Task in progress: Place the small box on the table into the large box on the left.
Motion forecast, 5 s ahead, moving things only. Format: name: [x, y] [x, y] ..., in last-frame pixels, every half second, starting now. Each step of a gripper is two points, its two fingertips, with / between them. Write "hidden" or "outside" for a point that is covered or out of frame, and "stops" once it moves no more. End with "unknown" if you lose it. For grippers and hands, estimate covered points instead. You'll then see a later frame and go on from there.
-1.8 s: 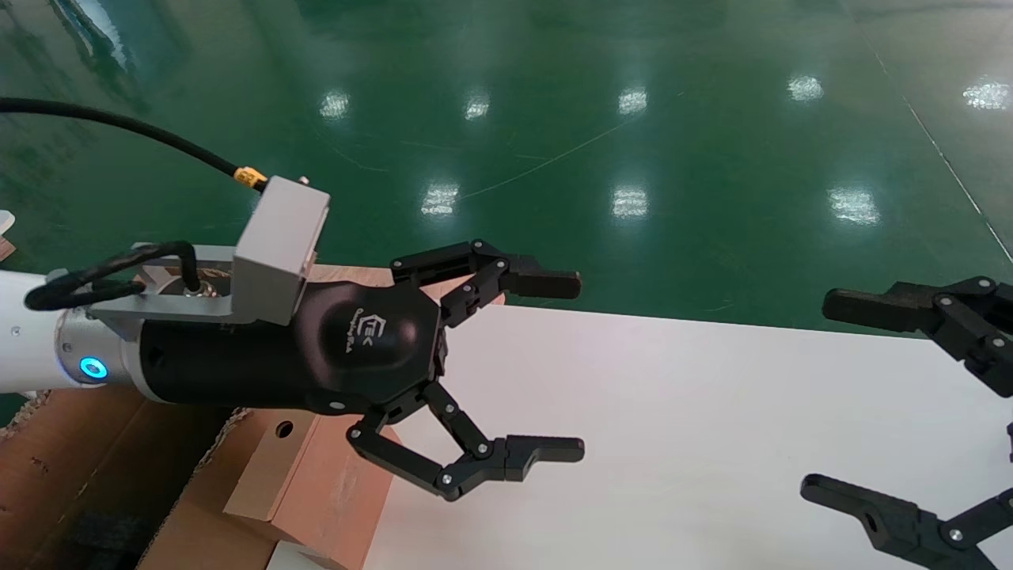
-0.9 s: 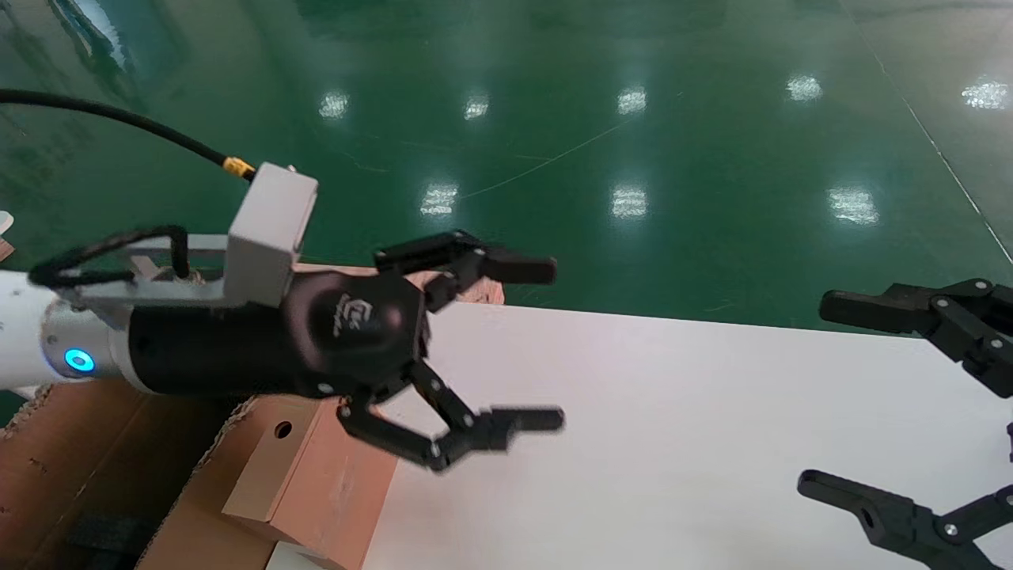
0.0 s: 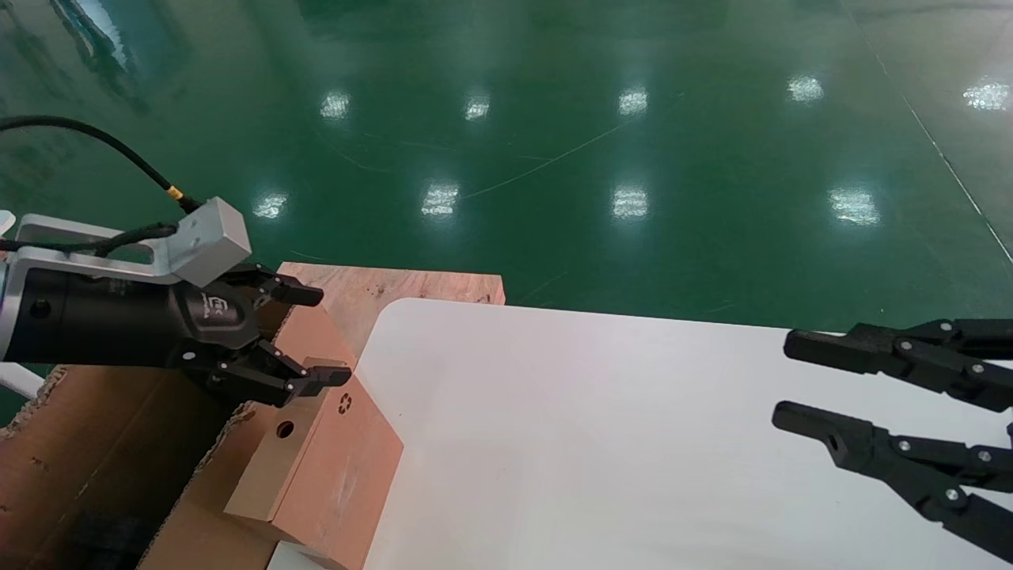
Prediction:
small brown cardboard box: [318, 467] [318, 467] [318, 467] [318, 467] [318, 467] [318, 467] [318, 467] [318, 467] [316, 466] [311, 466] [255, 370]
left gripper: [321, 296]/[350, 375] [339, 314]/[370, 383] [321, 309]/[361, 368] [312, 334]/[355, 386] [309, 379]/[349, 426] [306, 416]/[344, 457] [300, 420]/[336, 457] [295, 424]/[329, 456] [295, 431]/[326, 456] [292, 432]/[322, 449] [232, 336]/[261, 353]
right gripper: [785, 344]/[774, 415] [782, 367]/[779, 385] [782, 370]/[779, 385] [782, 370]/[779, 385] [782, 370]/[779, 385] [782, 370]/[779, 385] [782, 367]/[778, 388] [782, 364]/[777, 390] [788, 345]/[776, 413] [806, 318]/[786, 453] [818, 307]/[796, 475]

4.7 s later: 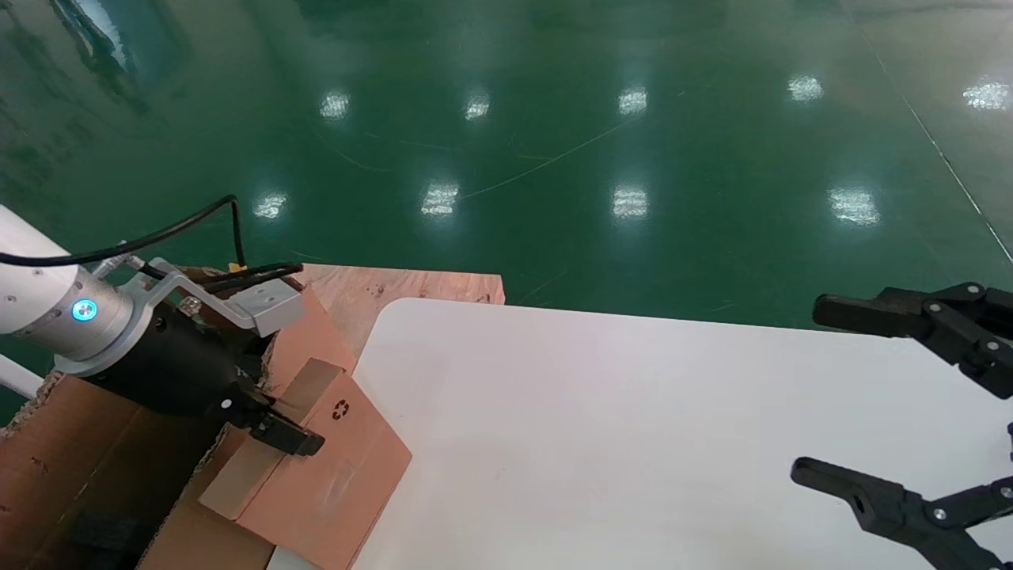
small brown cardboard box: [309, 467] [220, 306] [131, 144] [103, 260] [96, 380] [94, 446] [100, 429] [106, 412] [101, 424] [96, 435] [87, 450]
left gripper: [290, 431]/[320, 445] [194, 273]/[222, 291] [98, 116]/[123, 138] [79, 228]/[106, 246] [82, 343]/[111, 358] [86, 406]/[116, 419] [91, 392]/[121, 406] [97, 378]/[127, 393] [89, 394]/[119, 408] [82, 410]/[112, 423] [54, 429]/[84, 440]

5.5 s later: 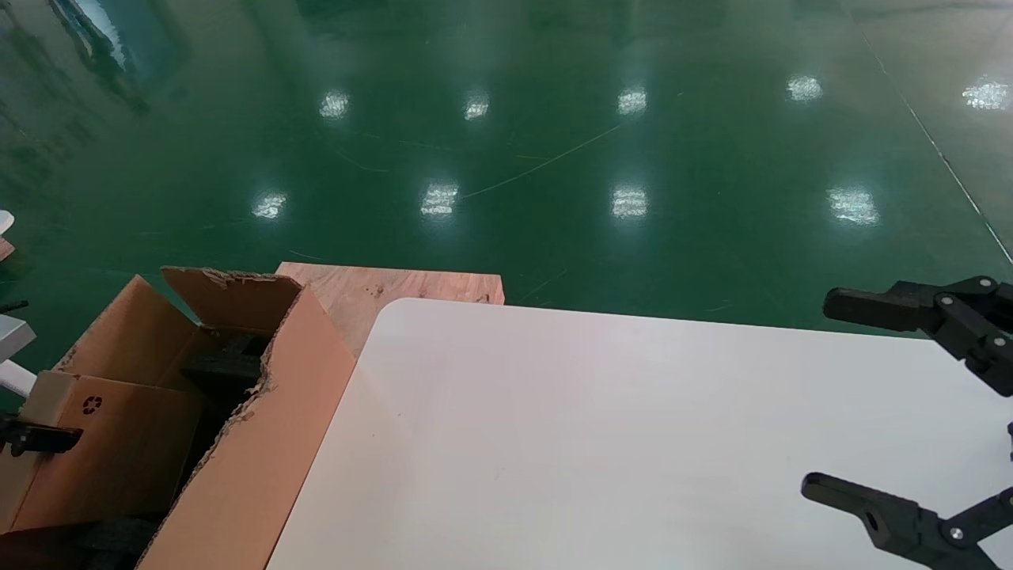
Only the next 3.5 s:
small brown cardboard box: [89, 453] [203, 480] stops
left gripper: [49, 424]/[79, 439] [43, 416]/[89, 440] [166, 325]/[214, 370] [336, 261]/[377, 325] [390, 257]/[425, 326] [481, 280]/[507, 363] [551, 296]/[571, 401] [585, 295]/[598, 431]

